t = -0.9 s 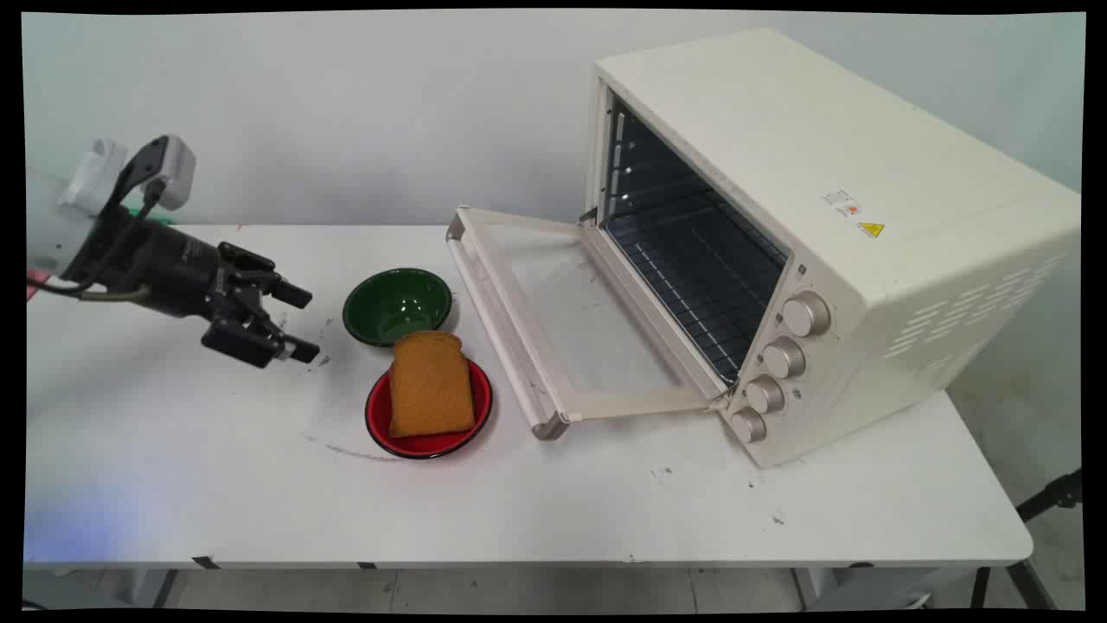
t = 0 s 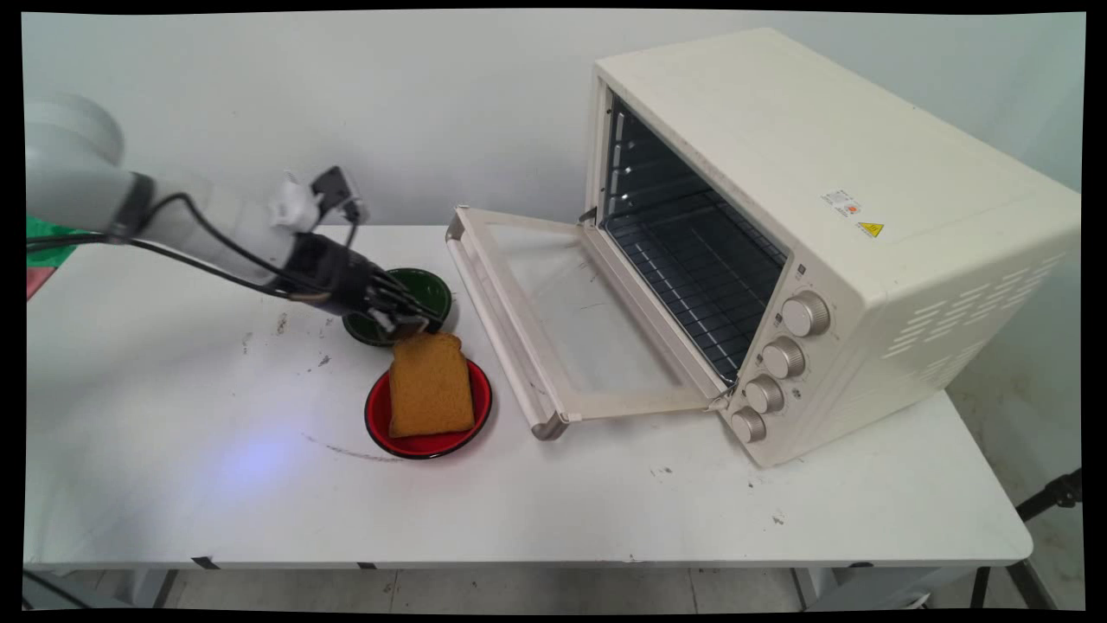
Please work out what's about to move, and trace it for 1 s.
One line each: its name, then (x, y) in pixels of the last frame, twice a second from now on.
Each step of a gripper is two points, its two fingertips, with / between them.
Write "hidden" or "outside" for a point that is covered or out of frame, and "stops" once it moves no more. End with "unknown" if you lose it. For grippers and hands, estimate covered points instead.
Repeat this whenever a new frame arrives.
toaster oven glass door: (578, 320) (578, 319) (588, 296)
black robot gripper: (427, 329)/(438, 320) (446, 327)/(472, 315) (472, 272)/(496, 260)

